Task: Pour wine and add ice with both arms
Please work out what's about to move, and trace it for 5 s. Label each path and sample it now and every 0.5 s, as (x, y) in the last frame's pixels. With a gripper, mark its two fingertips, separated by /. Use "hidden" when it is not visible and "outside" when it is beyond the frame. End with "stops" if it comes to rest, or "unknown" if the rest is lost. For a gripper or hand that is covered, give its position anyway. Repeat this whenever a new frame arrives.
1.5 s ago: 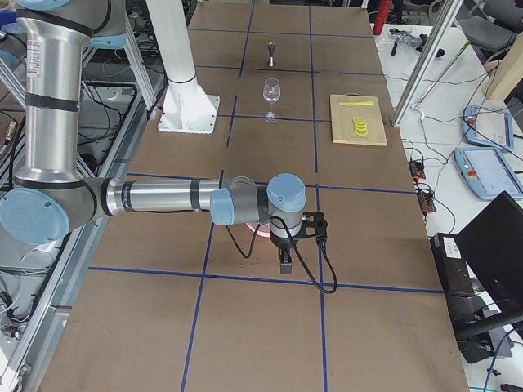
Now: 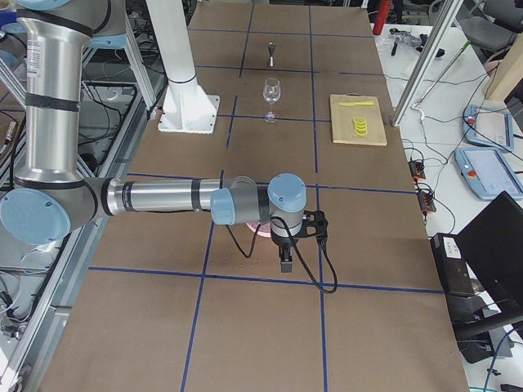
robot's left gripper: outside outside outside outside (303, 12)/(297, 17) (291, 26)/(287, 32) (280, 37)/(277, 43) (273, 43)/(269, 50) (269, 46)/(265, 54) (267, 51)/(262, 58) (268, 53)/(263, 61)
robot's right gripper: (284, 239)/(286, 267) (285, 238)/(286, 265) (283, 235)/(285, 263) (283, 236)/(285, 263) (285, 233)/(286, 261) (286, 229)/(289, 256) stops

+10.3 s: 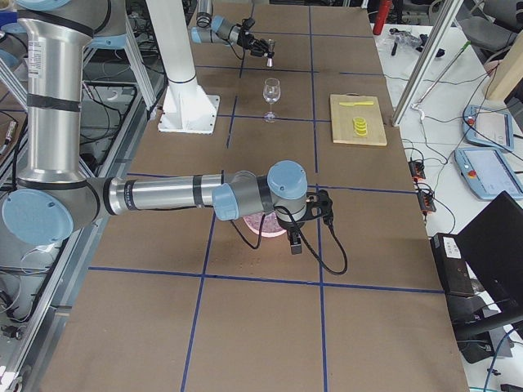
steel jigger: (270, 53) (270, 55) (271, 57) (271, 58) (271, 60) (272, 62) (273, 63) (274, 65) (274, 68) stops
robot's left gripper: (274, 56)/(272, 58) (274, 58)/(273, 60) (277, 62)/(275, 65) (279, 65)/(277, 68) (278, 69)/(276, 72) (279, 71)/(276, 74) (280, 68)/(277, 72) (281, 68)/(278, 72) stops

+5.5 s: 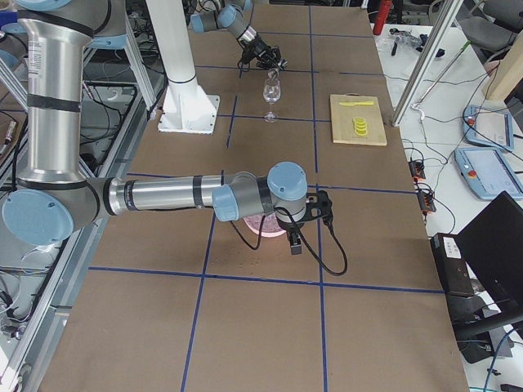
steel jigger: (277, 69) (278, 66) (279, 63) (279, 59) (280, 55) (281, 53) (281, 50) (280, 50) (278, 50) stops
robot's left gripper: (284, 70)/(281, 73) (284, 69)/(281, 71) (285, 66)/(282, 69) (286, 63)/(283, 66) (284, 62)/(281, 65) (281, 58)/(279, 61) (284, 53)/(283, 55) (284, 49)/(283, 50) (280, 52)/(280, 53) (279, 55)/(279, 56) (278, 57)/(277, 59)

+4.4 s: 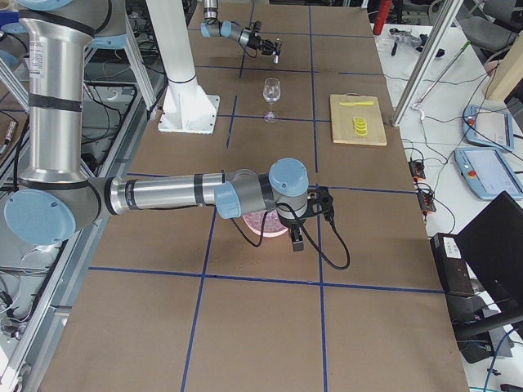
robot's left gripper: (280, 54)/(280, 55) (278, 56)/(278, 58) (277, 57)/(277, 59) (277, 57)/(277, 59) (276, 55)/(274, 61) (275, 54)/(271, 63) (271, 52)/(265, 61) (267, 46)/(258, 55) (271, 33)/(260, 41) (272, 30)/(261, 37) (272, 29)/(261, 36)
robot's right gripper: (291, 218)/(297, 245) (291, 218)/(297, 245) (291, 218)/(297, 245) (291, 218)/(297, 245) (291, 218)/(297, 245) (292, 217)/(297, 244) (292, 216)/(298, 243) (291, 202)/(296, 228) (282, 188)/(286, 212) (272, 191)/(273, 213) (269, 198)/(270, 218)

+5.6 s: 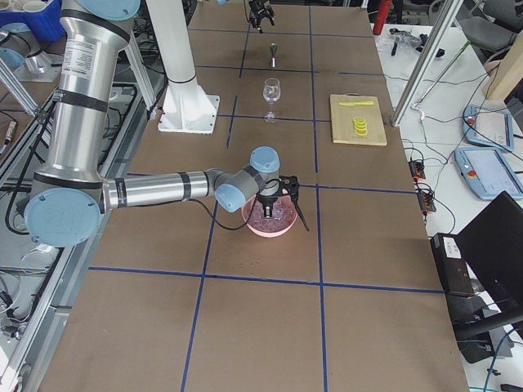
clear ice cube: (268, 217) (276, 200) (284, 180) (292, 140) (283, 113) (274, 88) (273, 92) (271, 95) hidden hidden hidden
robot's left gripper: (273, 28)/(262, 35) (273, 26)/(262, 33) (276, 20)/(266, 27) (292, 9)/(282, 17) (291, 10)/(282, 17) (290, 10)/(282, 16) (290, 9)/(282, 16) (291, 9)/(282, 16) (291, 9)/(283, 15) stops
robot's right gripper: (268, 210)/(268, 216) (271, 203)/(271, 209) (288, 174)/(288, 180) (296, 133)/(295, 139) (289, 101)/(288, 106) (277, 80)/(276, 85) (273, 76)/(271, 81) (274, 71)/(270, 84) (279, 81)/(274, 99) (286, 123)/(282, 142) (281, 178)/(283, 199)

